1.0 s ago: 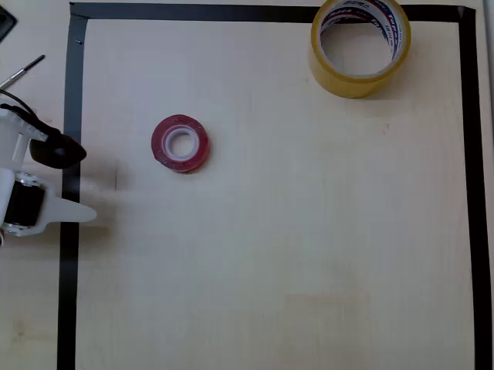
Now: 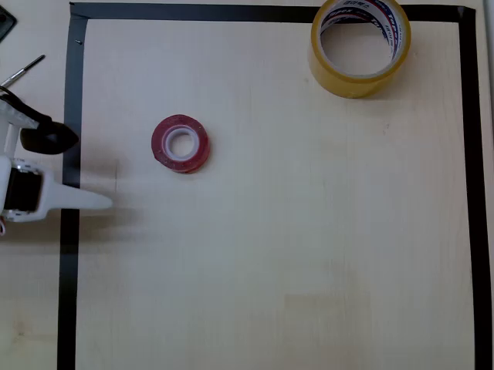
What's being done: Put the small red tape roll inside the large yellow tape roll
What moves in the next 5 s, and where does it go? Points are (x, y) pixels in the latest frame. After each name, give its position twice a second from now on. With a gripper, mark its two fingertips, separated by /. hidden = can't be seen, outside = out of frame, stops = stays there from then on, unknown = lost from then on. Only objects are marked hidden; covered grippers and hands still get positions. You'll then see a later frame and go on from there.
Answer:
small red tape roll: (181, 143) (181, 143) (181, 143) (177, 143) (172, 142) (158, 137) (213, 67) (264, 29) (306, 17) (338, 20) (350, 38)
gripper: (94, 199)/(110, 202) (110, 158)/(134, 150) (137, 153)/(162, 141) (145, 157)/(170, 145) (148, 156)/(158, 152) (136, 152)/(146, 148) (194, 84)/(202, 77) (254, 47)/(262, 39) (299, 38)/(307, 30) (341, 43)/(349, 36) (353, 44)/(373, 25)

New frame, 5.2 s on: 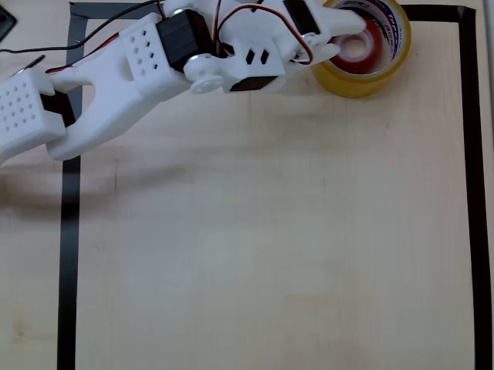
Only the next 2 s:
gripper: (344, 49)/(362, 32) (283, 54)/(283, 54) (239, 108)/(239, 108) (141, 170)/(141, 170) (101, 182)/(101, 182)

